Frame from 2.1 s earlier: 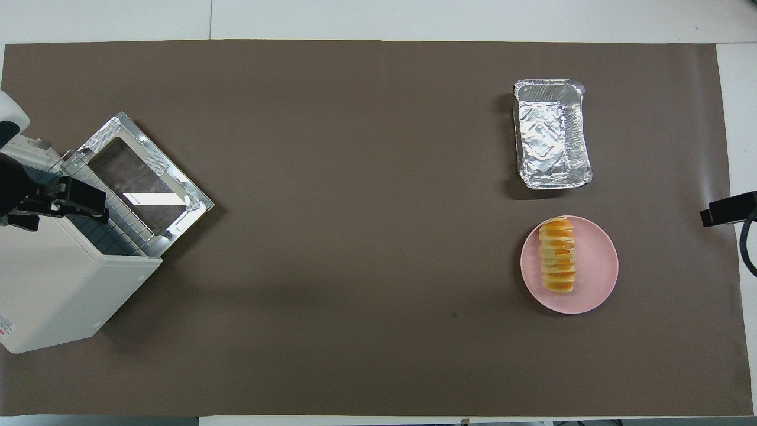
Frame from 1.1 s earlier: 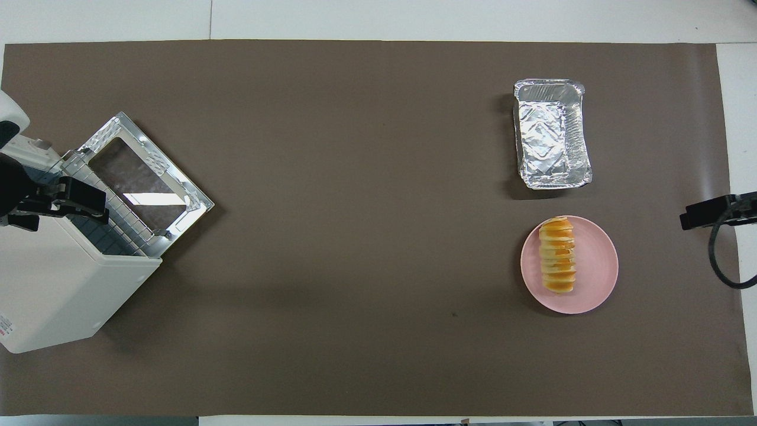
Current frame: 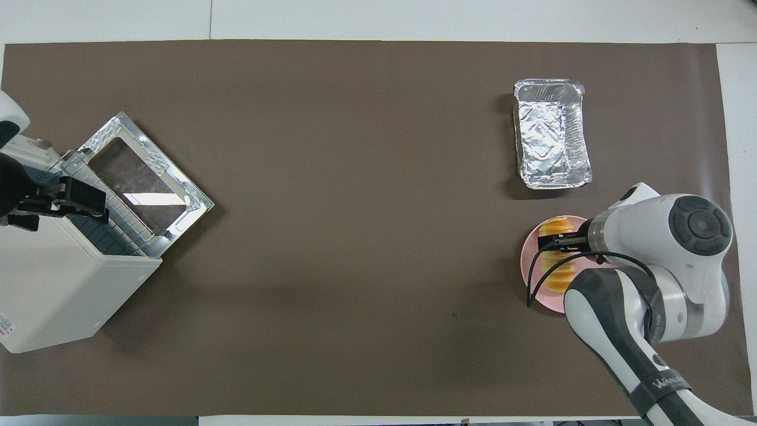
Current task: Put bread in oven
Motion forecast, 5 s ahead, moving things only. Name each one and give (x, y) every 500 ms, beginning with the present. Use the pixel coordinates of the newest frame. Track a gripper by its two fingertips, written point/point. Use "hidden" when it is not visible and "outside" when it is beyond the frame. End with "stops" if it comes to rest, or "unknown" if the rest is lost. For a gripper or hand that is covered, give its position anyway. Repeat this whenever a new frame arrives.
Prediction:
golden ridged bread roll: (557, 254) (557, 254) (557, 254) (557, 254) (557, 254) (557, 254) (561, 252) (570, 229) (581, 194) (574, 162) (557, 137)
robot's right gripper: (593, 241)/(549, 243) (586, 242)/(543, 244) (585, 238)/(542, 240) (583, 236)/(541, 238) (582, 237)/(540, 240) (567, 239)/(545, 240) (560, 239)/(552, 239) (571, 224)/(564, 224) (584, 168)/(577, 168) (578, 130)/(571, 130) (558, 122)/(552, 122)

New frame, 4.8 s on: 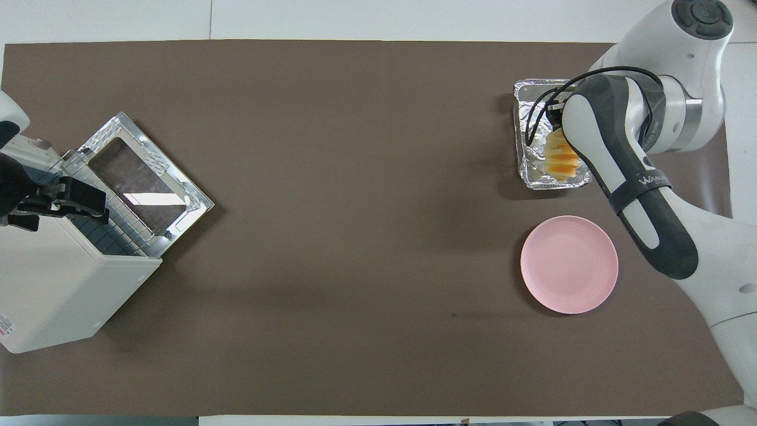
golden ridged bread roll: (563, 141) (550, 133) (545, 140) (549, 138) (551, 138) (553, 137) (555, 136) (558, 136) (557, 134) (485, 129) (391, 128)
aluminium foil tray: (552, 134) (552, 134) (552, 134) (552, 134) (552, 134) (555, 133) (557, 133) (555, 133) (545, 130) (471, 120) (378, 116)
robot's right gripper: (566, 126)/(559, 127) (555, 116)/(549, 116) (548, 126)/(541, 126) (571, 120)/(535, 119) (600, 110)/(558, 109) (600, 121)/(559, 124) (581, 123)/(567, 125) (576, 124)/(574, 124) (575, 122)/(573, 122) (515, 115)/(513, 115) (404, 115)/(403, 115)

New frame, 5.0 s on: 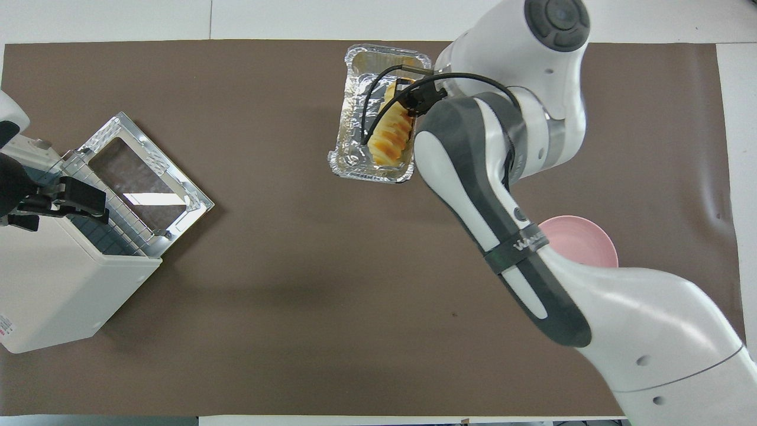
golden ridged bread roll: (393, 125) (366, 163) (353, 193) (351, 195) (349, 195) (349, 195) (349, 195) hidden (349, 195) hidden hidden
aluminium foil tray: (380, 114) (352, 153) (340, 186) (342, 190) (343, 191) (343, 191) (343, 191) (343, 191) (346, 191) (344, 189) (261, 168)
robot's left gripper: (101, 215)/(34, 222) (101, 215)/(34, 222) (101, 215)/(34, 222) (101, 215)/(34, 222) (109, 209)/(42, 214) (238, 188)/(178, 185) (379, 188)/(331, 184) (397, 190)/(354, 185) (392, 195)/(367, 193) (371, 195)/(370, 195) (293, 144)/(292, 144)
robot's right gripper: (413, 113)/(411, 112) (373, 155)/(372, 155) (373, 183)/(372, 183) (387, 178)/(356, 174) (453, 141)/(411, 125) (566, 120)/(522, 105) (692, 133)/(641, 132) outside/(706, 172) outside/(719, 191) outside/(711, 189) outside/(704, 200)

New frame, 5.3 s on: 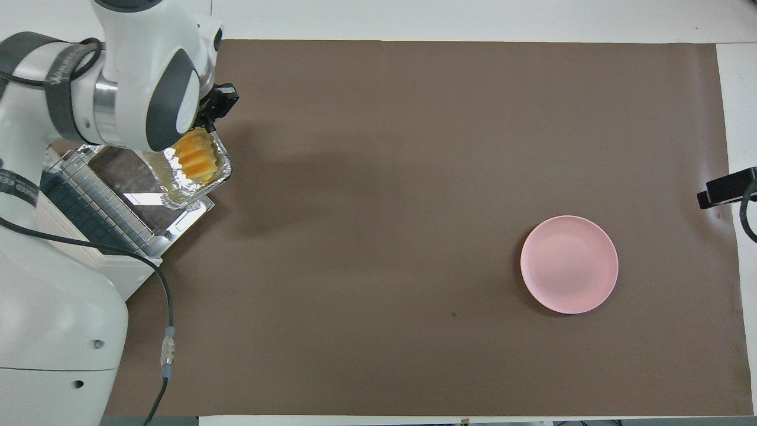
golden ridged bread roll: (193, 149) (109, 189) (104, 195) (94, 202) (91, 205) stops
aluminium foil tray: (181, 148) (91, 194) (89, 198) (79, 199) stops
robot's left gripper: (208, 125)/(207, 125) (127, 162)/(126, 162) (119, 172)/(118, 172) (106, 178)/(105, 179) (103, 186)/(102, 186) (105, 177)/(86, 187) (99, 127)/(46, 147) (73, 143)/(8, 147) (92, 191)/(26, 186) (108, 191)/(44, 188) (110, 186)/(49, 185)

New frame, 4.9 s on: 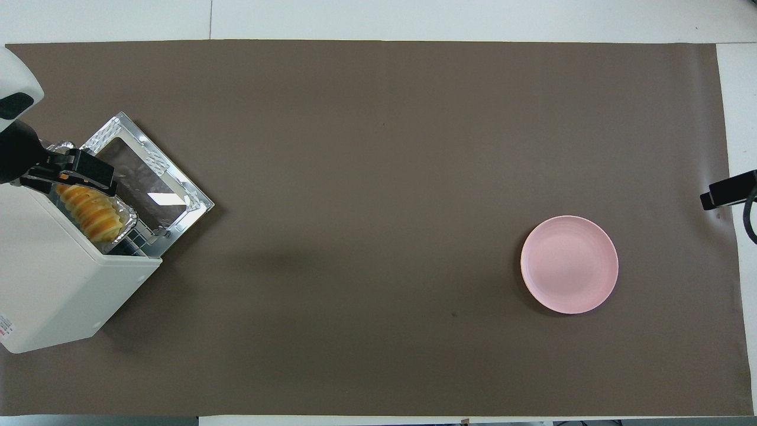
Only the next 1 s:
robot's left gripper: (108, 187)/(46, 185) (110, 175)/(48, 174) (108, 167)/(47, 165)

